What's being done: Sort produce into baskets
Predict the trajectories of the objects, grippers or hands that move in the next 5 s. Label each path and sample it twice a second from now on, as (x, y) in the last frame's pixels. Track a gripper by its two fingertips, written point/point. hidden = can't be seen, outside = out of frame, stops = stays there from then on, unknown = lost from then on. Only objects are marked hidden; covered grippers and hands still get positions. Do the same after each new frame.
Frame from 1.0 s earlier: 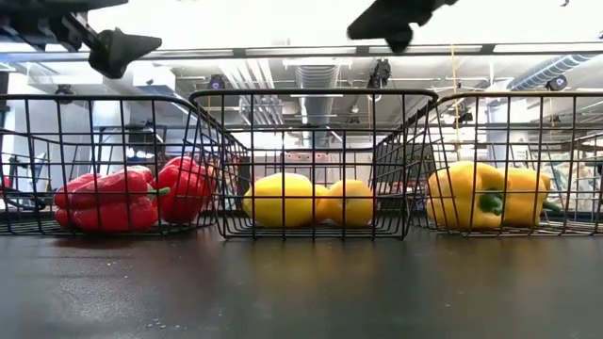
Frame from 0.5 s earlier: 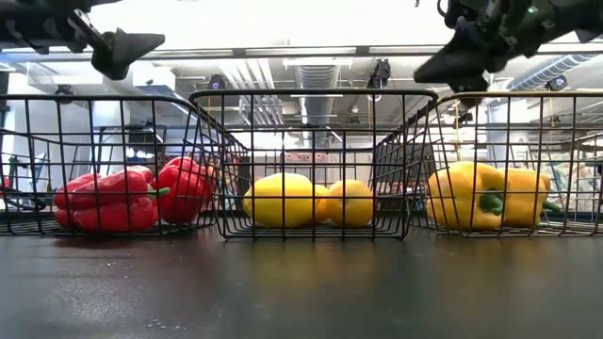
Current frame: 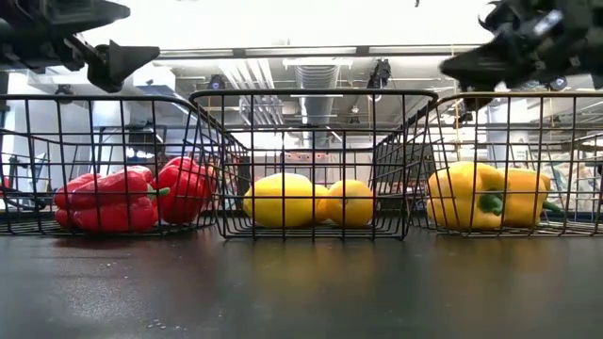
left gripper: (130, 11)/(159, 51) (126, 43)/(155, 74) (123, 45)/(158, 75) (117, 51)/(158, 82) (117, 56)/(158, 87) (118, 57)/(158, 88) (118, 57)/(158, 88) (118, 57)/(158, 88) (118, 58)/(158, 88) (118, 55)/(158, 86) (118, 52)/(158, 84)
right gripper: (439, 66)/(444, 72) (476, 69)/(481, 74) (484, 66)/(488, 76) (486, 72)/(491, 80) stops

